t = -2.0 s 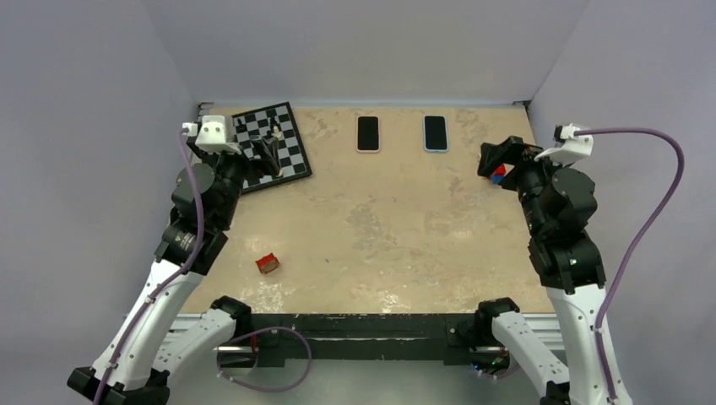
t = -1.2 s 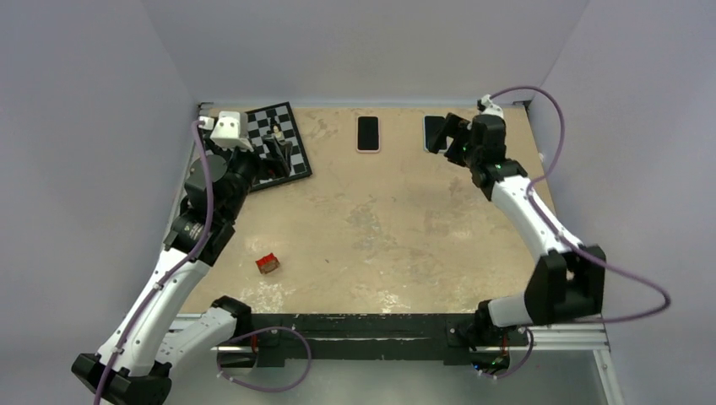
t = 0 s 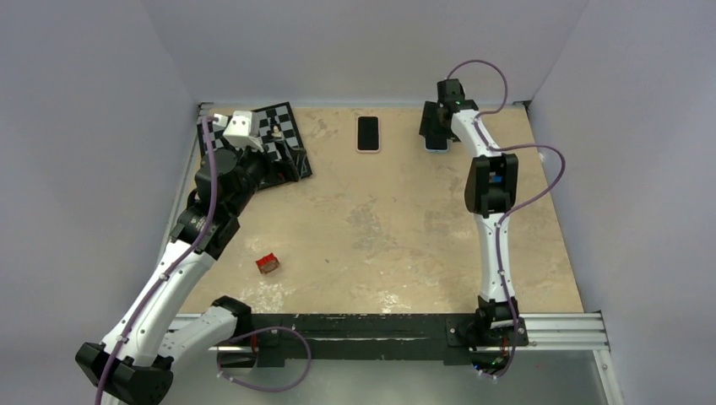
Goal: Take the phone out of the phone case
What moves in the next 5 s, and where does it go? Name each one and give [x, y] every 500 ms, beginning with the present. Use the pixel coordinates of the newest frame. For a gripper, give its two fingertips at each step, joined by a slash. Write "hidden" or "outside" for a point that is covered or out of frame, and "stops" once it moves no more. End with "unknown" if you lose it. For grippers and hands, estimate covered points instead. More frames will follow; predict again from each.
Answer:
phone in light blue case: [435, 133] [435, 133] [432, 151] [423, 195] [418, 208] [416, 213] [415, 218] [402, 215] [382, 210] [372, 207] [375, 205]
robot's left gripper: [269, 146]/[303, 149] [271, 147]/[305, 150] [274, 147]/[307, 150] [284, 151]/[315, 153] [287, 151]/[317, 154] [290, 152]/[320, 155] [304, 156]/[331, 157] [343, 180]/[359, 174] [360, 197]/[373, 192] [366, 196]/[369, 196] [363, 199]/[365, 199]
robot's right gripper: [426, 136]/[453, 140] [424, 141]/[449, 144] [425, 152]/[447, 155] [410, 220]/[434, 221] [406, 221]/[432, 220] [401, 209]/[428, 206] [403, 209]/[425, 207] [388, 200]/[408, 199] [365, 202]/[384, 200] [360, 203]/[380, 199] [364, 217]/[387, 208]

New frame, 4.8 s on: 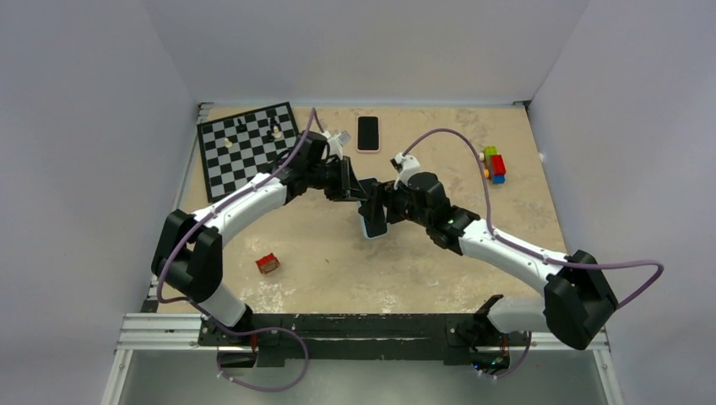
robot's left gripper: [365, 198]/[367, 198] [374, 188]/[375, 189] [386, 191]/[387, 191] [386, 191]/[389, 194] [386, 191]/[388, 192] [383, 195]/[384, 196] [383, 197]/[384, 198] [386, 197]/[386, 198] [381, 203]/[381, 204] [382, 201]/[382, 201] [379, 198]/[380, 197]
robot's right gripper: [359, 210]/[383, 203] [383, 219]/[402, 210] [387, 219]/[395, 211] [384, 218]/[385, 217] [379, 224]/[384, 215] [386, 245]/[386, 233] [384, 247]/[383, 240] [379, 249]/[379, 248] [373, 256]/[373, 253] [372, 254]/[371, 250] [372, 235]/[372, 235]

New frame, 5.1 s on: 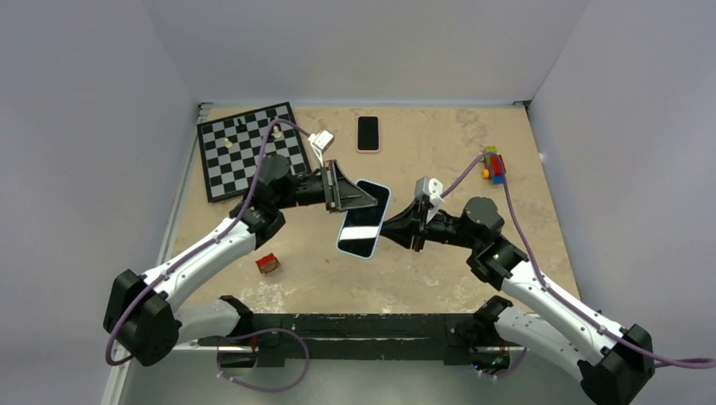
phone in light blue case: [364, 219] [358, 217] [356, 218] [353, 219] [353, 221] [353, 218] [352, 214] [352, 211] [349, 210] [344, 206] [335, 200]
robot's left gripper: [376, 201]/[377, 200] [368, 198]/[369, 198] [367, 199]/[368, 199] [361, 206]/[365, 205] [364, 209]/[365, 209] [364, 208]/[365, 208] [363, 200]/[364, 200] [363, 200]/[363, 200] [362, 200]/[362, 200] [360, 196]/[359, 196] [351, 187]/[351, 187]
robot's right gripper: [375, 230]/[376, 226] [382, 250]/[381, 234] [366, 241]/[364, 234] [354, 239]/[354, 238] [354, 241]/[354, 238] [362, 252]/[359, 241] [360, 257]/[358, 251] [358, 255]/[356, 252] [354, 253]/[352, 249] [345, 249]/[343, 245] [339, 241]/[337, 238]

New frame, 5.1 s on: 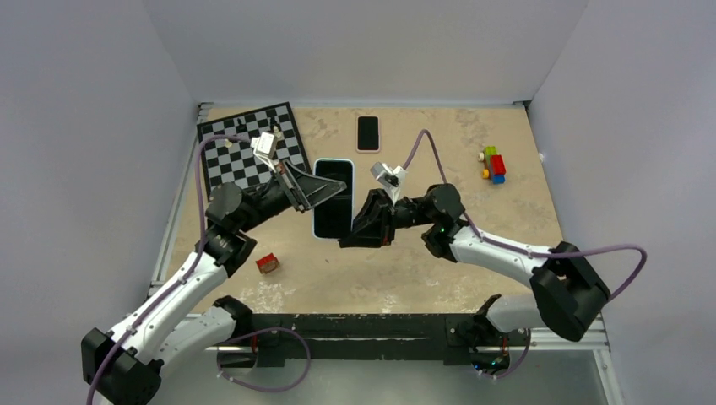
phone in light blue case: [333, 199] [332, 211] [340, 215] [343, 219] [346, 222] [365, 212] [363, 223] [362, 225] [362, 222] [362, 216] [358, 209]
robot's left gripper: [346, 185]/[346, 185] [341, 196]/[342, 195] [351, 200]/[351, 200] [355, 208]/[355, 208] [356, 206]/[356, 206] [342, 219]/[350, 222] [353, 225]/[358, 226] [359, 219]/[360, 220] [359, 217]/[360, 217] [349, 229]/[353, 231] [352, 239]/[355, 240]
robot's right gripper: [340, 239]/[338, 235] [355, 235]/[356, 225] [358, 212]/[360, 205] [356, 192]/[357, 191] [350, 189]/[350, 189] [372, 183]/[372, 183] [367, 194]/[367, 194] [366, 197]/[365, 196] [366, 200]/[365, 200] [365, 192]/[365, 192] [362, 184]/[362, 184]

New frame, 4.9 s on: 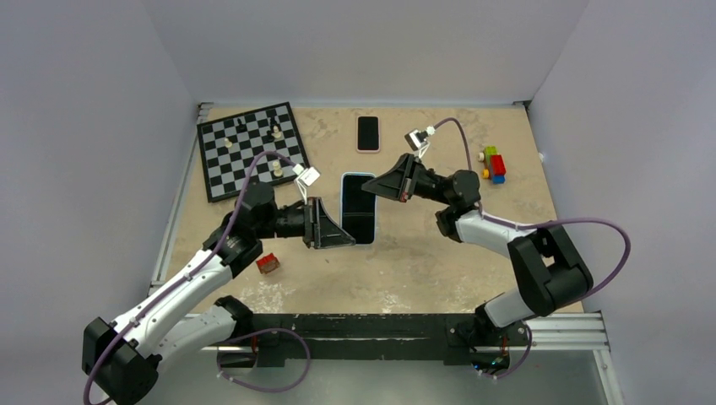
robot's left gripper: [352, 238]/[355, 240] [350, 243]/[353, 244] [352, 242]/[354, 243] [355, 239]/[356, 240] [357, 232]/[358, 235] [354, 233]/[354, 236] [352, 235]/[352, 239] [352, 233]/[352, 236] [336, 223]/[345, 236] [343, 225]/[349, 231] [349, 227]/[351, 230]
robot's right gripper: [362, 186]/[362, 186] [362, 183]/[362, 183] [364, 182]/[364, 182] [367, 180]/[367, 180] [373, 177]/[372, 177] [371, 178]/[369, 180] [364, 177]/[361, 180] [357, 174]/[355, 178] [364, 182]/[362, 183] [361, 175]/[360, 176] [360, 169]/[360, 170]

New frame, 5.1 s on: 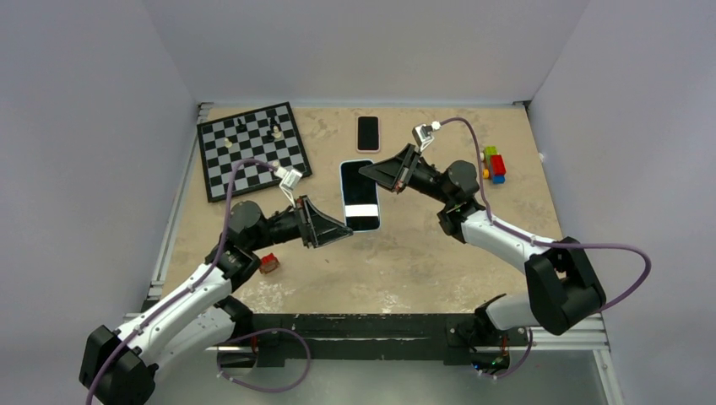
phone in light blue case: [360, 196] [360, 196] [365, 196] [370, 196] [368, 199] [368, 199] [374, 201] [377, 205] [378, 202] [373, 201] [359, 201]
robot's left gripper: [350, 227]/[352, 230] [353, 230]/[355, 231] [355, 223]/[356, 225] [363, 229]/[363, 232] [360, 217]/[361, 219] [335, 225]/[345, 233] [355, 223]/[358, 225] [344, 201]/[354, 200] [364, 193]/[368, 192] [360, 191]/[362, 191] [339, 189]/[341, 188]
robot's right gripper: [360, 170]/[360, 171] [360, 169]/[360, 170] [365, 165]/[364, 166] [370, 168]/[367, 170] [368, 169]/[365, 171] [365, 169]/[364, 171] [365, 172]/[365, 173] [368, 175]/[368, 176] [367, 176]/[367, 176] [363, 185]/[365, 187] [377, 208]/[382, 207]

